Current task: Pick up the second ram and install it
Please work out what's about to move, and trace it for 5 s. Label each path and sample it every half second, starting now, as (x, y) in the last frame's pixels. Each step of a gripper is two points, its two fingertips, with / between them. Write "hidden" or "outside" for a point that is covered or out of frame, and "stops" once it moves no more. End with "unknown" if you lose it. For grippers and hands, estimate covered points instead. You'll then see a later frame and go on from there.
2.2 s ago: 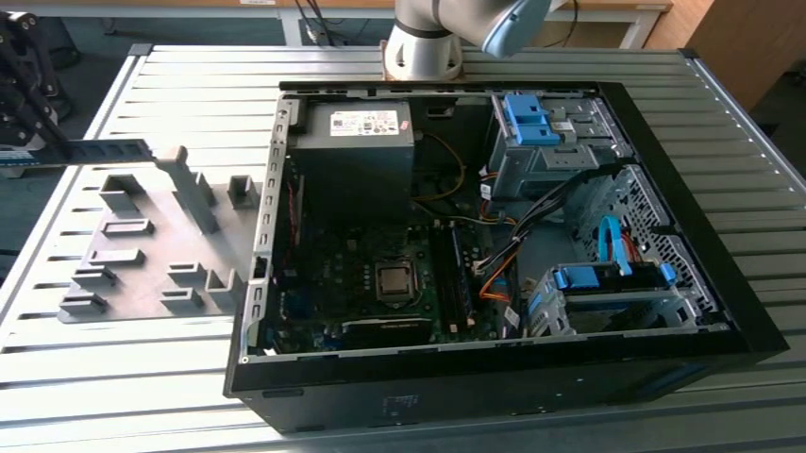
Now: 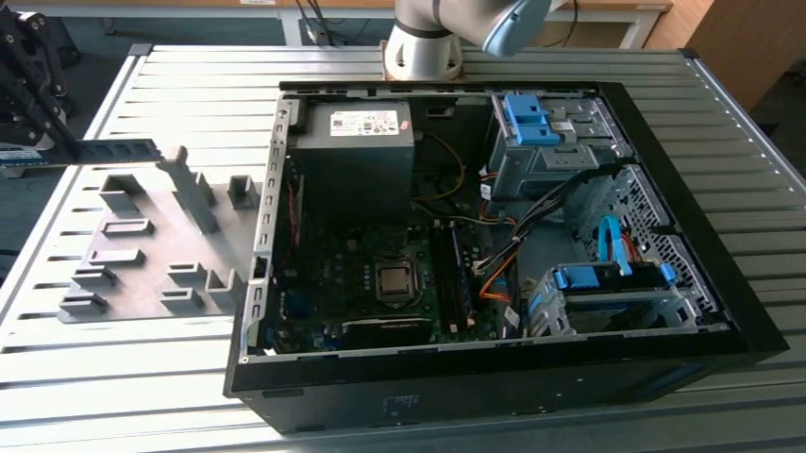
blue RAM stick: (73, 152) (75, 152) (77, 152) (79, 152) (82, 152) (85, 152) (88, 152) (91, 152) (94, 152) (98, 152) (101, 152)
gripper: (75, 159)/(74, 163) (77, 159)/(76, 163) (80, 159)/(78, 163) (82, 159)/(81, 163) (85, 159)/(83, 163) (88, 159)/(87, 162) (91, 159)/(90, 162) (94, 159)/(93, 162) (97, 159)/(95, 162) stops

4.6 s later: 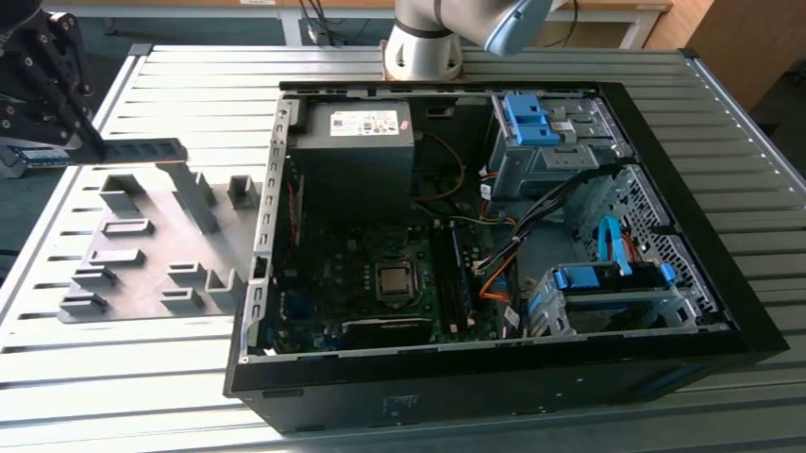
blue RAM stick: (98, 152) (102, 152) (105, 152) (110, 152) (115, 152) (119, 152) (124, 151) (128, 151) (136, 151) (150, 150) (166, 149)
gripper: (100, 159)/(99, 162) (103, 159)/(102, 162) (106, 159)/(105, 162) (111, 159)/(109, 162) (115, 159)/(114, 162) (119, 159)/(118, 162) (122, 159)/(121, 162) (127, 159)/(125, 162) (133, 158)/(132, 162) (145, 158)/(143, 161) (162, 157)/(161, 161)

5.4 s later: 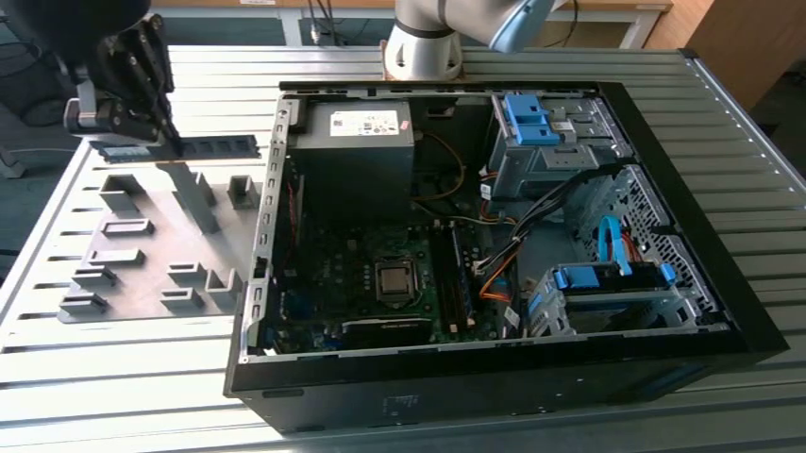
blue RAM stick: (179, 148) (194, 148) (209, 147) (227, 146) (247, 144) (269, 144) (288, 142) (307, 141) (326, 140) (344, 139) (361, 139)
gripper: (175, 157)/(174, 160) (186, 156)/(186, 160) (203, 155)/(202, 159) (221, 155)/(220, 158) (241, 153)/(240, 156) (263, 152)/(262, 155) (283, 151)/(282, 154) (301, 150)/(301, 153) (319, 148)/(319, 151) (335, 148)/(335, 151) (352, 147)/(352, 150)

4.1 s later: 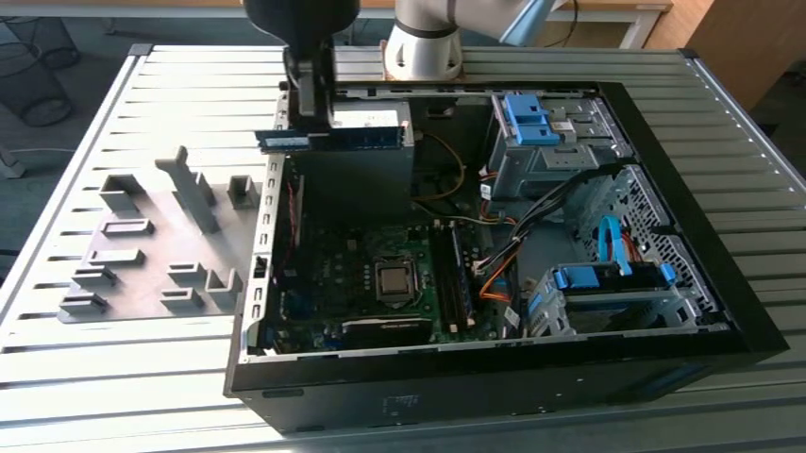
blue RAM stick: (330, 140) (347, 139) (364, 139) (381, 138) (399, 137) (412, 137) (423, 137) (433, 136) (440, 136) stops
gripper: (323, 148)/(322, 151) (338, 148)/(338, 151) (355, 147)/(355, 150) (373, 146)/(373, 149) (389, 146)/(389, 149) (404, 145)/(404, 148) (420, 144)/(420, 147) (429, 144)/(429, 147) stops

